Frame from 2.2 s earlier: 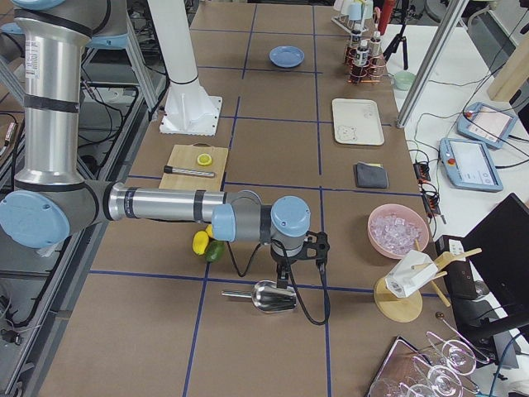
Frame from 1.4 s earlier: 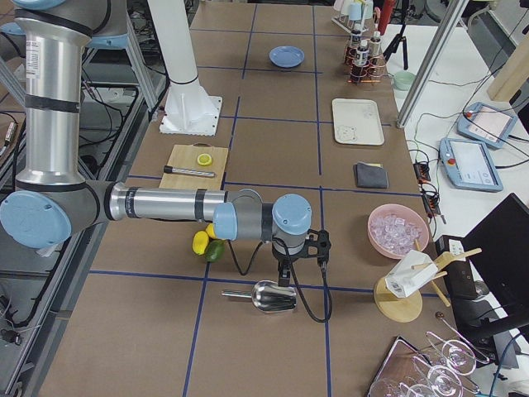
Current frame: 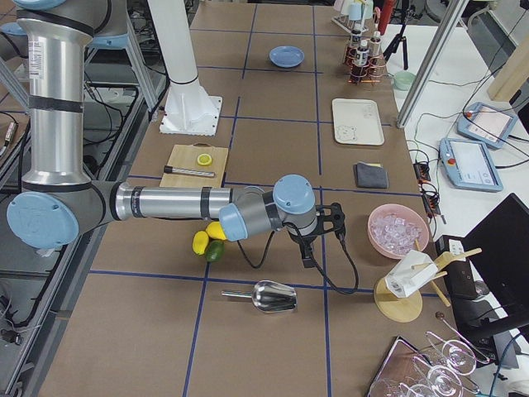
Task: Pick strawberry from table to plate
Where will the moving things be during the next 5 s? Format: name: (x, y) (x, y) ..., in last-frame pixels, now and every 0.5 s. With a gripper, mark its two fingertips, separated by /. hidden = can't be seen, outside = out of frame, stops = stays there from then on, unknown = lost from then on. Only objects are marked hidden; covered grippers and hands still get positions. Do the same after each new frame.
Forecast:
blue plate: (286, 56) (286, 56) (286, 56) (286, 56) (286, 56) (286, 57) (290, 63) (293, 70) (294, 79) (282, 100) (275, 113)
robot's left gripper: outside/(308, 3) (303, 19)/(297, 24) (293, 31)/(290, 35) (288, 41)/(286, 44) (285, 47)/(284, 49) (285, 49)/(284, 51) (285, 50)/(285, 51) (289, 52)/(289, 52) (295, 71)/(295, 71) (282, 94)/(282, 94) (276, 103)/(276, 103)
robot's right gripper: (306, 232)/(310, 261) (305, 233)/(308, 262) (303, 237)/(306, 266) (303, 238)/(305, 267) stops

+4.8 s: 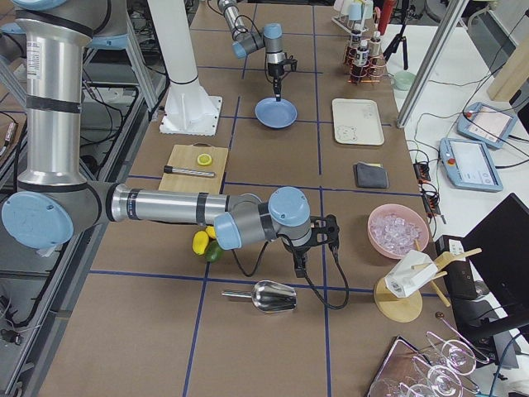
robot's left gripper: (278, 101)/(278, 101) (275, 104)/(275, 104) (276, 102)/(275, 105) (297, 72)/(292, 79) (320, 24)/(317, 32) outside/(316, 4) outside stops
robot's right gripper: (301, 241)/(303, 270) (301, 241)/(303, 270) (301, 240)/(304, 269) (305, 227)/(309, 255) (307, 212)/(314, 239) (305, 205)/(314, 231) (302, 193)/(311, 218) (292, 195)/(297, 216) (280, 203)/(283, 223) (277, 208)/(280, 227) (278, 211)/(281, 228)

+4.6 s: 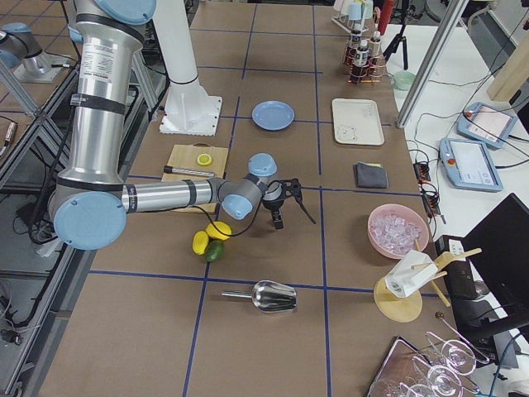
red strawberry: (276, 222) (276, 222) (277, 220) (279, 212) (281, 205) (280, 170) (278, 134) (276, 111) (274, 114) stops
robot's right gripper: (277, 210)/(281, 228) (278, 212)/(281, 228) (277, 214)/(280, 228) (278, 218)/(279, 227) (282, 203)/(284, 210) (288, 148)/(288, 155) (281, 112)/(280, 117) (278, 112)/(276, 116) (276, 114)/(275, 119) stops

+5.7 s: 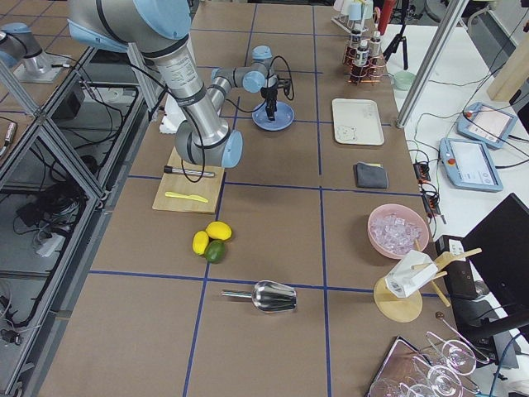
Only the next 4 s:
robot's right gripper: (275, 112)/(273, 121) (292, 107)/(291, 120) (326, 143)/(333, 159) (320, 215)/(329, 237) (292, 267)/(297, 295) (291, 262)/(294, 291) stops

